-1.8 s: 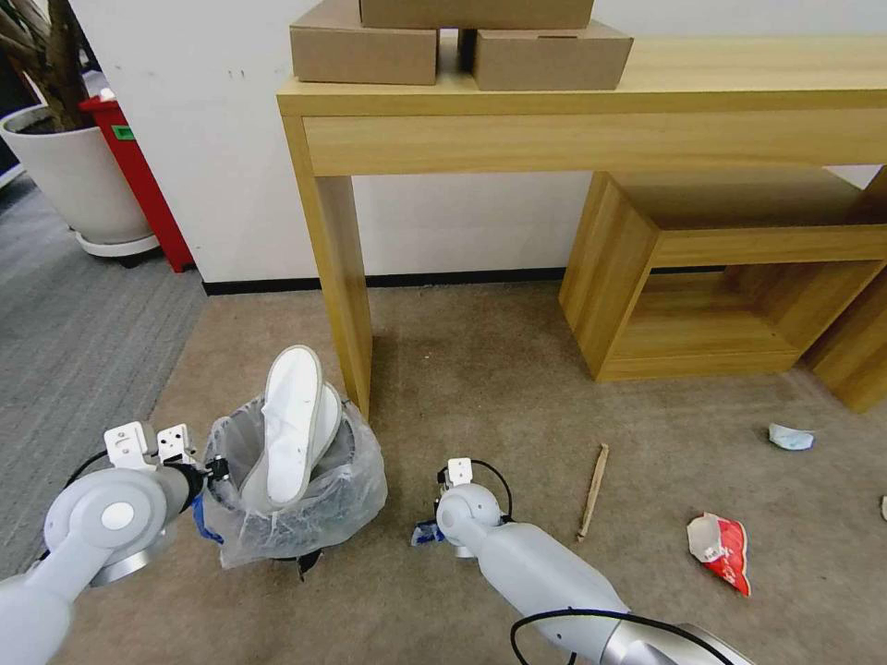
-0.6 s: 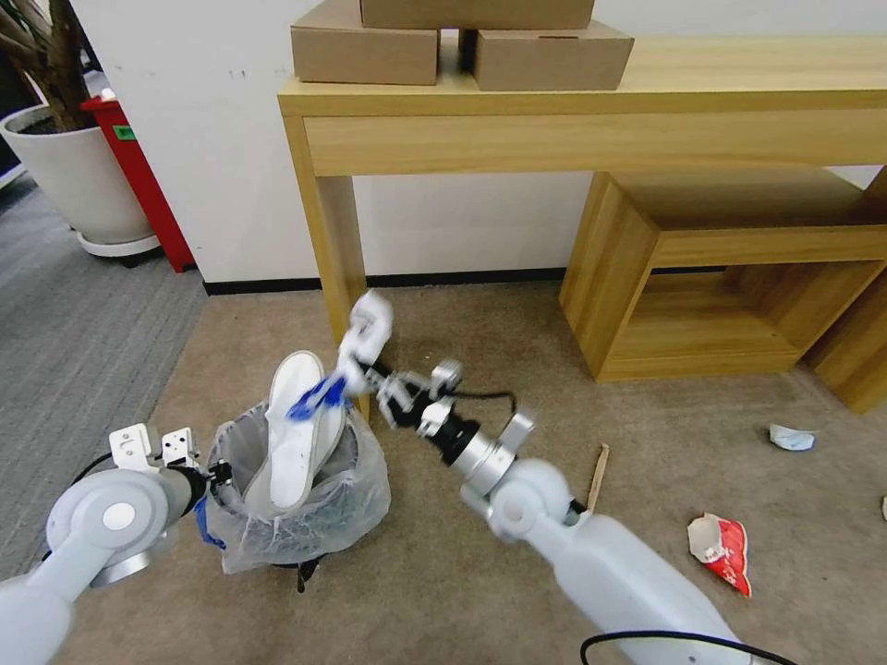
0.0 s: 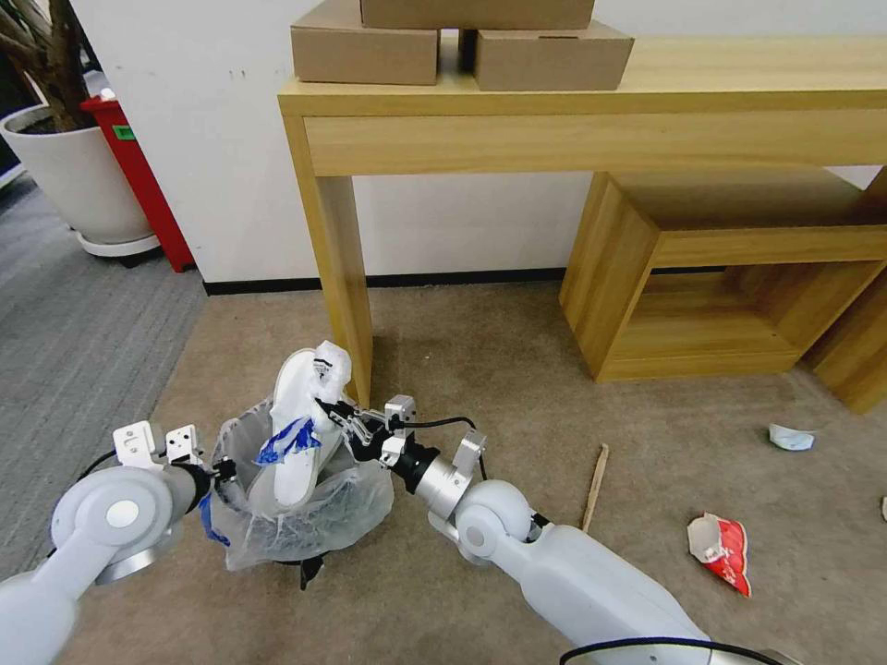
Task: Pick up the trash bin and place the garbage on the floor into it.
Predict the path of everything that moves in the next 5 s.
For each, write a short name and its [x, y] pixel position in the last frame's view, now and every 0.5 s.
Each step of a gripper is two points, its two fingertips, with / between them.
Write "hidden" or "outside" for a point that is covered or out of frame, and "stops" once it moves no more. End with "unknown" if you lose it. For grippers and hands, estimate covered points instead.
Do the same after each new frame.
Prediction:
trash bin with plastic liner: [302, 485] [303, 485] [301, 483] [298, 482] [295, 484] [270, 488] [236, 491] [221, 490] [219, 492] [223, 495] [226, 498]
white and blue plastic bag: [309, 400] [319, 405] [342, 401] [392, 451] [411, 499] [398, 516] [392, 521] stops
white slipper: [297, 427] [298, 427] [297, 426] [296, 424] [294, 427] [273, 430] [240, 430] [222, 427] [218, 429] [220, 433] [223, 435]
second white slipper: [304, 447] [305, 447] [303, 447] [301, 445] [299, 447] [277, 451] [244, 451] [228, 448] [225, 449] [227, 453] [230, 455]
robot's left gripper: [233, 468]/[233, 468] [235, 469]/[235, 469] [233, 467]/[234, 467] [228, 464]/[229, 463] [230, 466]/[230, 465] [198, 471]/[198, 471] [164, 471]/[164, 471] [150, 473]/[150, 473] [142, 482]/[143, 482] [150, 484]/[151, 484] [155, 487]/[155, 486]
robot's right gripper: [320, 400]/[320, 400] [332, 403]/[312, 414] [352, 395]/[309, 416] [388, 370]/[345, 384] [410, 361]/[365, 371] [457, 374]/[411, 384] [471, 411]/[423, 419] [432, 442]/[389, 467] [391, 463]/[353, 498] [397, 479]/[361, 513] [402, 488]/[366, 522]

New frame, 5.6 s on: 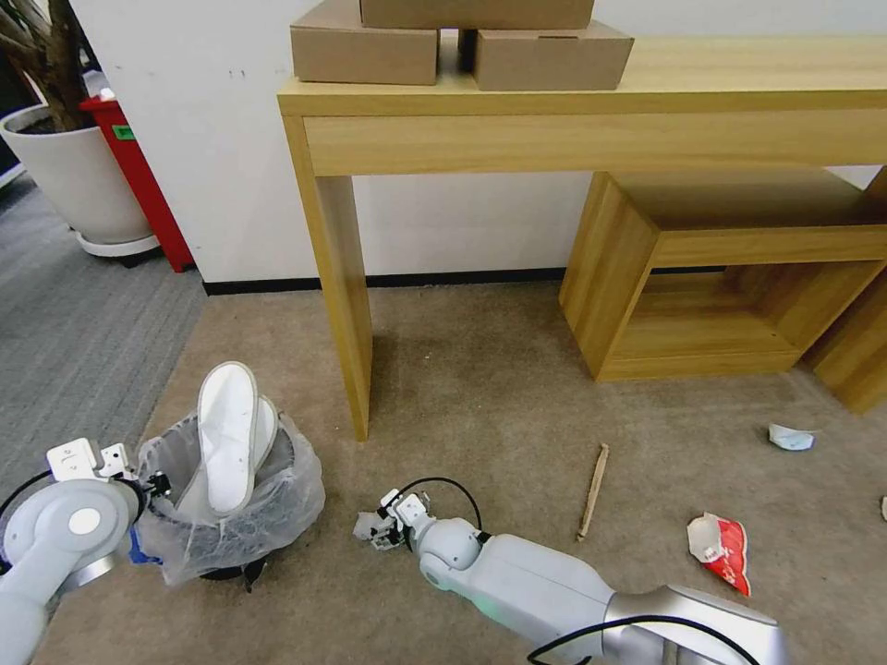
trash bin with plastic liner: [230, 500] [232, 501] [234, 501] [234, 501] [235, 500] [240, 499] [245, 497] stops
white and blue plastic bag: [392, 528] [392, 531] [390, 524] [388, 514] [386, 504] [333, 486] [267, 467] [214, 454] [210, 455] [197, 451] [193, 452]
white slipper: [227, 438] [231, 439] [232, 439] [233, 439] [234, 439] [238, 437] [243, 435] stops
second white slipper: [233, 457] [236, 458] [238, 459] [239, 459] [240, 459] [244, 456] [248, 454] stops
robot's left gripper: [157, 488]/[158, 487] [161, 489]/[161, 489] [163, 487]/[163, 487] [164, 486]/[164, 486] [164, 487]/[164, 487] [167, 490]/[167, 490] [176, 490]/[176, 489] stops
robot's right gripper: [410, 497]/[374, 529] [412, 504]/[375, 535] [414, 505]/[382, 532] [401, 511]/[388, 521] [397, 504]/[397, 504] [386, 382]/[386, 382] [255, 375]/[255, 375] [233, 443]/[232, 443] [227, 443]/[227, 443] [219, 435]/[211, 441] [233, 426]/[197, 453]

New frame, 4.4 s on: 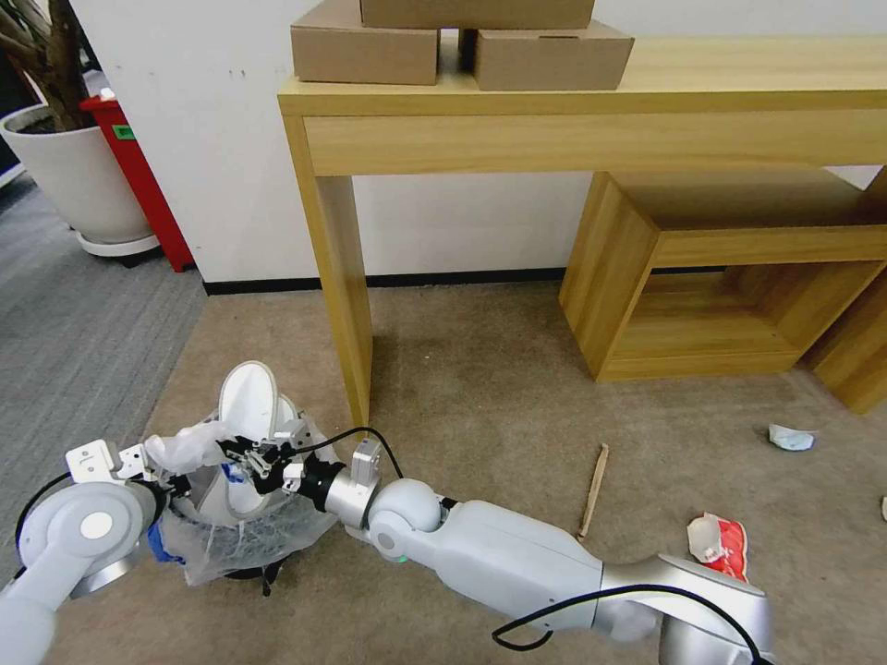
white and blue plastic bag: [198, 450] [194, 452] [190, 453] [199, 444] [206, 439] [205, 454] [203, 468] [206, 473] [211, 471] stops
second white slipper: [254, 456] [254, 456] [254, 456] [254, 457] [254, 457] [255, 454] [256, 451] [261, 449] [269, 446] [274, 444] [274, 441]
robot's left gripper: [180, 487]/[180, 487] [181, 487]/[182, 487] [181, 486]/[181, 486] [179, 486]/[179, 486] [180, 488]/[180, 488] [177, 488]/[178, 487] [176, 484]/[176, 484] [176, 481]/[177, 481] [182, 480]/[182, 480] [189, 473]/[189, 473] [185, 466]/[186, 466]
robot's right gripper: [217, 440]/[215, 441] [228, 428]/[199, 451] [257, 413]/[208, 450] [277, 402]/[224, 432] [272, 429]/[209, 432] [277, 403]/[215, 405] [277, 323]/[211, 317] [384, 313]/[328, 312] [478, 302]/[424, 313] [574, 321]/[513, 341] [585, 340]/[524, 354]

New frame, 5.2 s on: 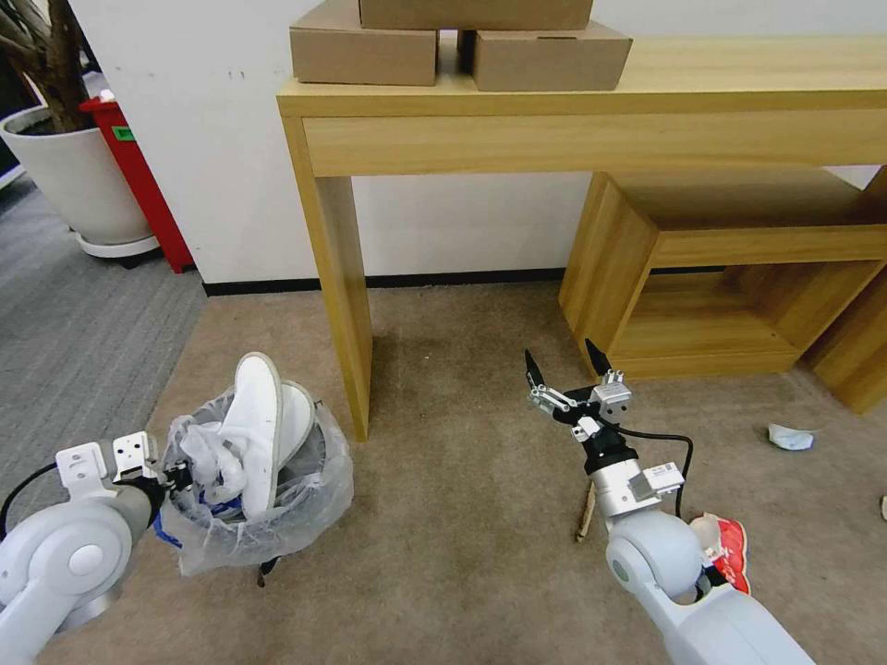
trash bin with plastic liner: [256, 482] [258, 482] [260, 482] [265, 483] [266, 487] [268, 489] [270, 490] [273, 490] [262, 487] [241, 482] [238, 479]
white and blue plastic bag: [212, 464] [213, 465] [215, 465] [219, 467] [221, 470] [224, 472] [226, 474] [228, 474] [216, 471] [196, 467] [192, 464]
crushed red and white paper cup: [719, 550] [689, 530] [659, 510] [616, 482] [600, 474] [565, 463] [524, 450] [519, 449] [518, 449] hidden [518, 449]
white slipper: [254, 434] [255, 434] [256, 435] [261, 436] [263, 440] [265, 442] [268, 443] [270, 443] [257, 439] [234, 433] [230, 431]
second white slipper: [273, 439] [274, 440] [276, 440] [280, 442] [282, 444] [285, 446] [287, 447] [289, 447] [276, 443] [254, 438] [250, 435]
robot's left gripper: [185, 466]/[185, 466] [186, 468]/[187, 468] [188, 468]/[188, 468] [192, 470]/[192, 470] [196, 473]/[196, 473] [197, 475]/[197, 475] [199, 476]/[199, 476] [201, 477]/[201, 477] [190, 475]/[190, 475] [164, 475]/[164, 475] [162, 473]/[163, 473]
robot's right gripper: [587, 344]/[527, 356] [586, 351]/[527, 362] [582, 352]/[524, 361] [588, 352]/[530, 360] [599, 352]/[540, 360] [602, 349]/[544, 357] [601, 346]/[542, 355] [593, 341]/[535, 349] [538, 364]/[485, 367] [451, 345]/[399, 348] [463, 391]/[414, 387]

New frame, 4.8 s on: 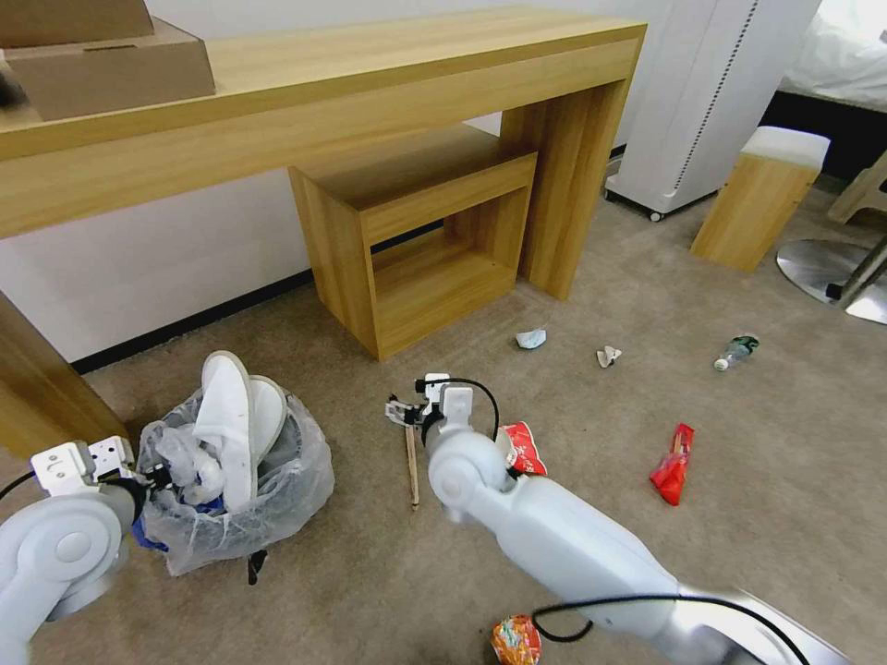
trash bin with plastic liner: [236, 479] [241, 478] [243, 478] [244, 482] [246, 488] [249, 493] [252, 497] [255, 499] [254, 495] stops
white and blue plastic bag: [190, 464] [195, 464] [197, 464] [199, 470] [203, 475] [207, 479] stops
white slipper: [229, 431] [233, 431] [235, 431] [237, 435] [241, 441] [245, 445] [248, 449] stops
second white slipper: [248, 435] [252, 435] [255, 435] [256, 439] [260, 445] [264, 449] [268, 453] stops
robot's left gripper: [160, 473]/[160, 473] [168, 471]/[168, 471] [168, 470]/[168, 470] [170, 475]/[171, 475] [172, 479]/[172, 479] [179, 486]/[179, 486] [181, 485]/[181, 485] [185, 485]/[185, 485] stops
robot's right gripper: [443, 394]/[392, 394] [473, 378]/[427, 376] [453, 379]/[411, 379] [492, 409]/[448, 406] [537, 415]/[495, 408] [529, 430]/[487, 427] [537, 445]/[495, 442] [523, 449]/[482, 448] [527, 448]/[486, 448] [531, 452]/[490, 453] [529, 451]/[500, 451]

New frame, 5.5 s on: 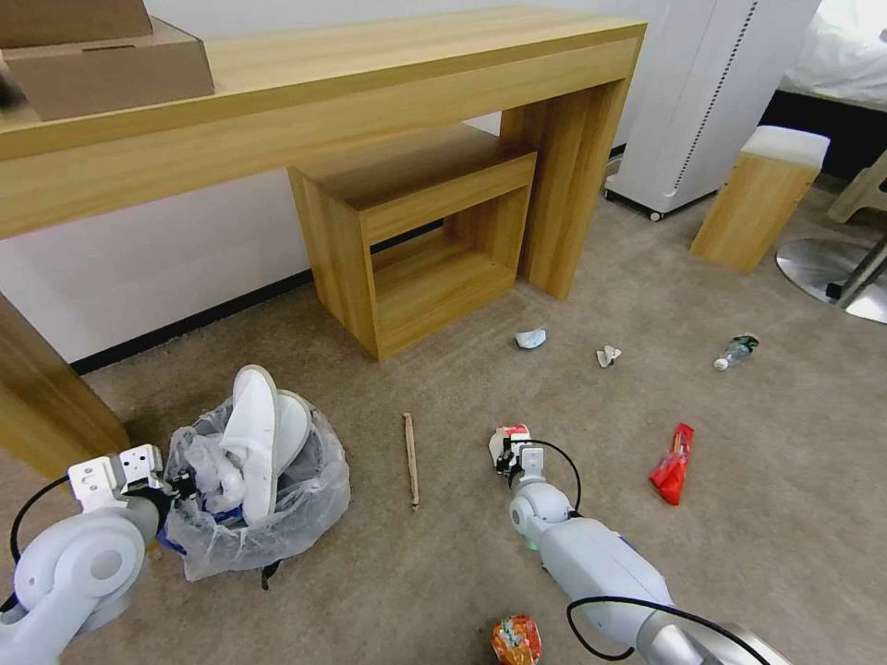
trash bin with plastic liner: [256, 489] [258, 492] [259, 495] [260, 495] [260, 494] [261, 493] [261, 494] [261, 495] [264, 500] [269, 508] [265, 515]
white and blue plastic bag: [213, 475] [215, 478] [216, 481] [217, 482] [217, 481] [218, 481] [217, 481] [216, 484] [219, 489] [224, 497] [220, 504]
crushed red and white paper cup: [514, 449] [475, 375] [436, 302] [369, 329] [294, 382] [233, 426] [225, 440] [223, 462] [223, 466] [230, 474] [227, 482]
white slipper: [254, 443] [254, 445] [255, 447] [256, 446] [257, 444] [258, 442] [257, 442] [257, 444] [259, 447] [264, 455] [262, 463]
robot's left gripper: [186, 476]/[187, 476] [186, 477]/[187, 477] [188, 483]/[188, 483] [195, 486]/[195, 485] [191, 481]/[191, 481] [191, 483]/[191, 483] [189, 482]/[190, 482] [186, 483]/[186, 483] [190, 490]/[190, 490] [194, 497]/[194, 497] [190, 505]/[190, 505]
robot's right gripper: [512, 446]/[507, 446] [509, 433]/[509, 433] [457, 302]/[457, 302] [326, 329]/[325, 329] [269, 383]/[269, 383] [251, 427]/[251, 427] [259, 424]/[239, 435] [298, 375]/[249, 395] [453, 382]/[403, 378] [525, 469]/[472, 466] [534, 529]/[478, 524]

